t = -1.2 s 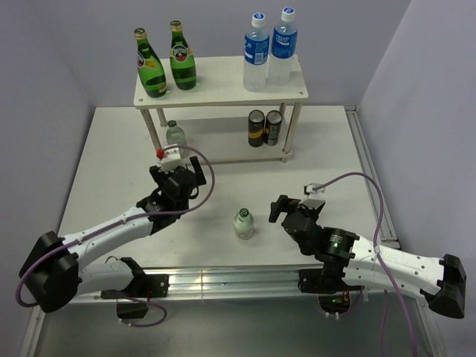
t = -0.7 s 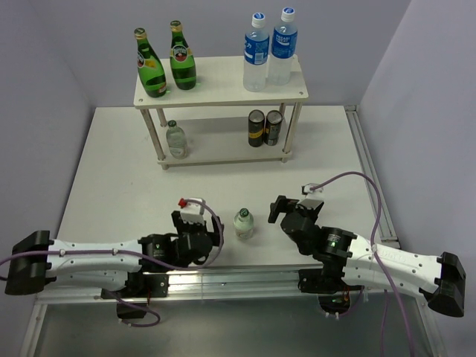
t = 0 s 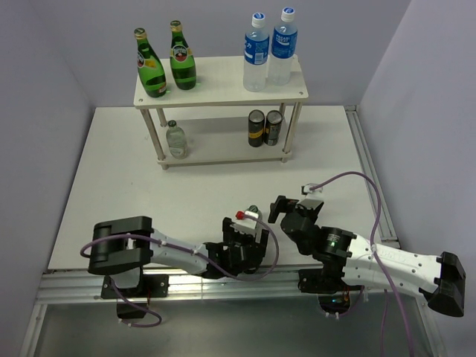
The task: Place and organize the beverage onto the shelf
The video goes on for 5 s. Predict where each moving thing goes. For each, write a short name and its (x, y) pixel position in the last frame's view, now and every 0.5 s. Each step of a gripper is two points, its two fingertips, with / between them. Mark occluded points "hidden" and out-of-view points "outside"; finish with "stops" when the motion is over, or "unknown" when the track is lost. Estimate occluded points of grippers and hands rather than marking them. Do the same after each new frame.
clear glass bottle with green cap: (251, 223) (241, 207) (232, 191) (212, 168) (204, 143) (199, 139) stops
robot's left gripper: (239, 225)/(264, 233) (237, 205)/(256, 207) (224, 195)/(243, 197) (204, 173)/(223, 174) (197, 149)/(216, 148) (191, 146)/(209, 144) (189, 142)/(207, 140) (189, 143)/(208, 140) (190, 145)/(214, 142) (189, 150)/(214, 147) (200, 183)/(226, 183)

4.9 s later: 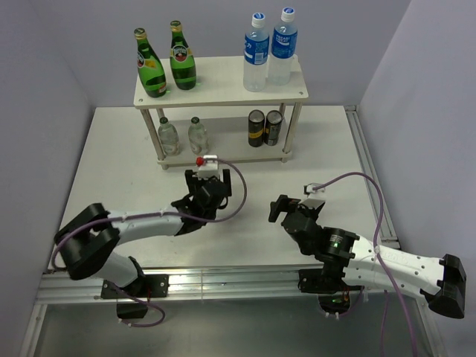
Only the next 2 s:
robot's left gripper: (200, 177)/(224, 176) (169, 176)/(199, 172) (138, 156)/(170, 152) (133, 158)/(165, 154) (133, 160)/(165, 156)
robot's right gripper: (272, 202)/(297, 205) (270, 187)/(296, 190) (306, 144)/(332, 147) (301, 148)/(329, 149) (299, 149)/(327, 150)

